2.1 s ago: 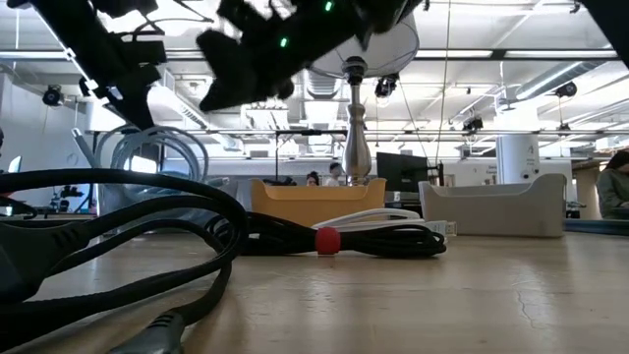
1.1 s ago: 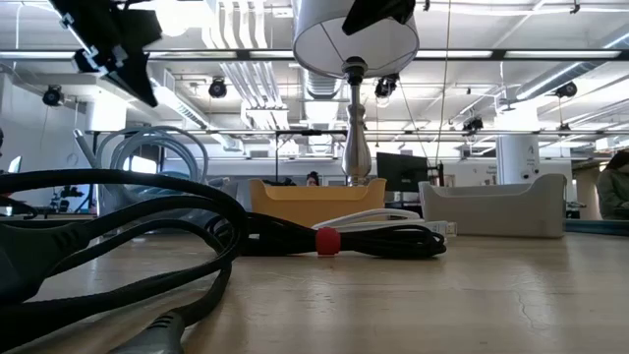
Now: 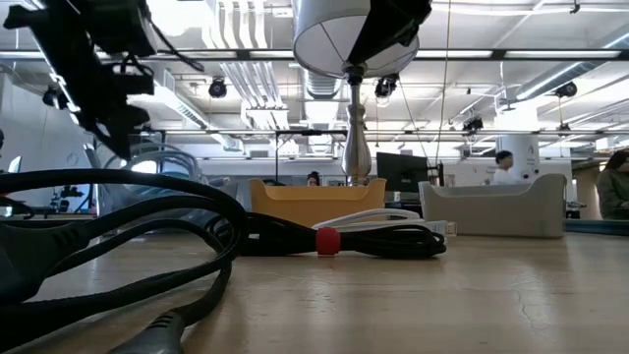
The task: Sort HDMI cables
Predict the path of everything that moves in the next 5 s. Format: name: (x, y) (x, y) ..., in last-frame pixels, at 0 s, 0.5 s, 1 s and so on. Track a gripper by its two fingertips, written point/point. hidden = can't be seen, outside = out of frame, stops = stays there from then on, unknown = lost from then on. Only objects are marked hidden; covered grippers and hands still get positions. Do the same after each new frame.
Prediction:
robot's left gripper: (127, 154)/(127, 154) (120, 174)/(120, 174) (154, 123)/(155, 123) (226, 85)/(226, 84) (230, 106)/(230, 106) (229, 109)/(229, 108) (228, 115)/(228, 110) (229, 114)/(229, 109) (262, 95)/(261, 88) (313, 154)/(311, 150) (333, 223)/(331, 222)
robot's right gripper: (352, 63)/(352, 63) (353, 64)/(353, 64) (379, 57)/(379, 57) (396, 107)/(396, 107) (378, 112)/(378, 112) (350, 114)/(350, 114) (346, 148)/(346, 147) (377, 125)/(377, 125) (429, 137)/(429, 137) (441, 147)/(441, 147) (439, 146)/(439, 146)

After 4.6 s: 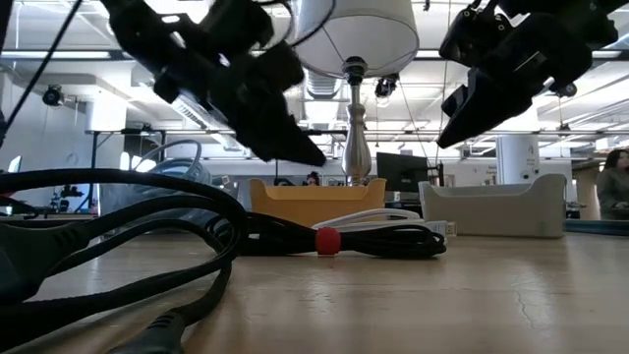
yellow bin: (317, 206) (317, 206) (309, 206) (302, 206) stops
white bundled cable: (378, 225) (378, 228) (370, 229) stops
robot's left gripper: (324, 164)/(322, 160) (333, 232)/(332, 231) (330, 241)/(330, 241) (326, 236)/(326, 236) (333, 231)/(330, 228) (334, 230)/(332, 225) (333, 227)/(336, 227) stops
robot's right gripper: (440, 146)/(440, 146) (438, 144)/(438, 144) (417, 118)/(417, 118) (409, 106)/(409, 106) (411, 112)/(411, 112) (389, 116)/(389, 116) (380, 99)/(380, 99) (378, 99)/(378, 99) (373, 81)/(372, 86) (398, 122)/(393, 129) (401, 130)/(396, 138)

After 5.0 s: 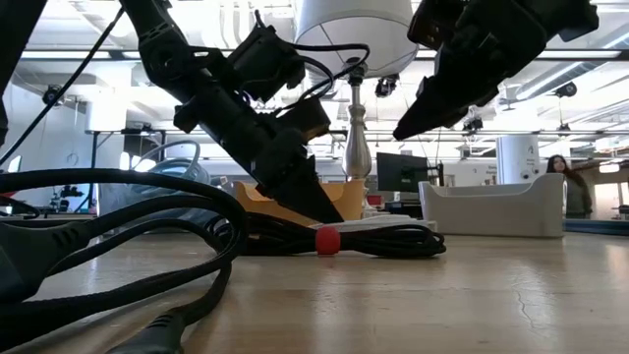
yellow bin: (299, 206) (299, 206) (299, 206) (287, 207) stops
white bundled cable: (368, 228) (370, 228) (369, 229) (363, 227) (361, 194) (297, 150) (285, 140) (282, 163) (279, 186) (278, 195) (278, 196)
robot's left gripper: (335, 224)/(339, 224) (341, 207)/(336, 205) (331, 240)/(325, 244) (328, 248)/(326, 249) (339, 179)/(336, 179) (278, 92)/(277, 91) (271, 132)/(271, 134) (273, 196)/(272, 201) (271, 168)/(270, 179) (275, 121)/(275, 129) (270, 124)/(270, 131)
robot's right gripper: (401, 130)/(396, 138) (408, 143)/(404, 150) (407, 143)/(404, 149) (406, 142)/(403, 148) (408, 144)/(406, 150) (424, 163)/(422, 168) (424, 163)/(421, 168) (423, 163)/(422, 168) (455, 148)/(445, 163) outside outside

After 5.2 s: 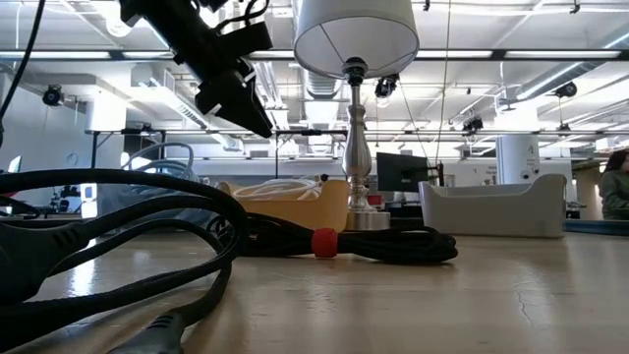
white coiled cable: hidden hidden hidden (517, 35) (438, 41) (409, 49) (393, 57) (375, 69) (350, 98) (319, 126) (297, 157)
robot's left gripper: (268, 125)/(268, 132) (268, 125)/(268, 132) (269, 124)/(269, 132) (292, 112)/(286, 110) (345, 52)/(334, 62) (359, 4)/(352, 21) outside/(354, 2) (353, 15)/(350, 19) (340, 59)/(336, 62) (302, 67)/(303, 70) (280, 134)/(282, 136)
robot's right gripper: outside outside outside outside outside outside outside outside/(385, 2) (446, 63)/(436, 83) (463, 97)/(454, 113) (466, 112)/(457, 128)

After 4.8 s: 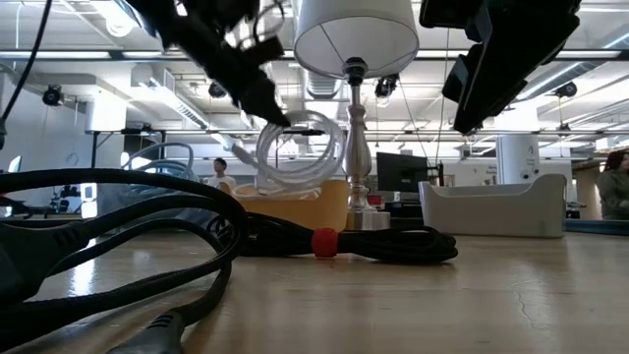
white coiled cable: (297, 152) (297, 165) (300, 161) (290, 176) (289, 176) (294, 184) (299, 193) stops
robot's left gripper: (284, 120)/(286, 122) (284, 150)/(286, 152) (289, 130)/(291, 132) (279, 156)/(281, 158) (269, 159)/(273, 167) (275, 133)/(282, 143) stops
robot's right gripper: (470, 116)/(461, 130) (465, 111)/(456, 126) (465, 112)/(456, 126) (465, 113)/(457, 126) (458, 105)/(450, 120) (407, 92)/(405, 105) (408, 97)/(405, 116) outside outside outside (484, 136)/(482, 135)

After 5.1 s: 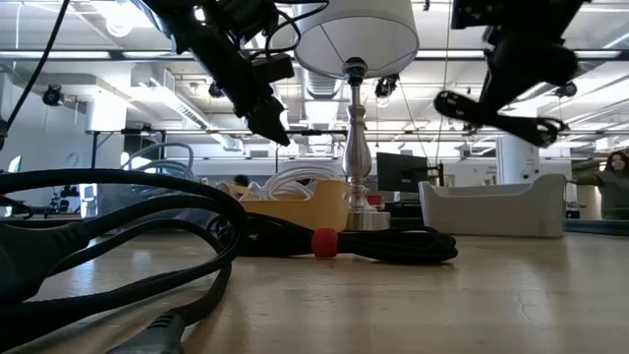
black cable with red strap: (329, 242) (329, 242) (329, 242) (329, 242) (329, 242) (329, 242) (342, 233) (362, 219) (383, 205) (433, 149) (488, 166)
robot's left gripper: (278, 133)/(285, 142) (280, 132)/(286, 141) (280, 132)/(286, 141) (280, 132)/(286, 141) (301, 136)/(302, 137) (297, 139)/(290, 123) (282, 163)/(275, 149) (283, 163)/(276, 149) (285, 161)/(279, 148) (285, 161)/(279, 148) (292, 155)/(286, 141)
robot's right gripper: (479, 121)/(478, 119) (481, 159)/(482, 158) (487, 203)/(490, 199) (489, 212)/(494, 205) (430, 165)/(434, 162) (397, 134)/(395, 146) (402, 251)/(397, 250) (404, 259)/(398, 255) (438, 214)/(438, 214) (488, 137)/(487, 137) (529, 161)/(530, 161)

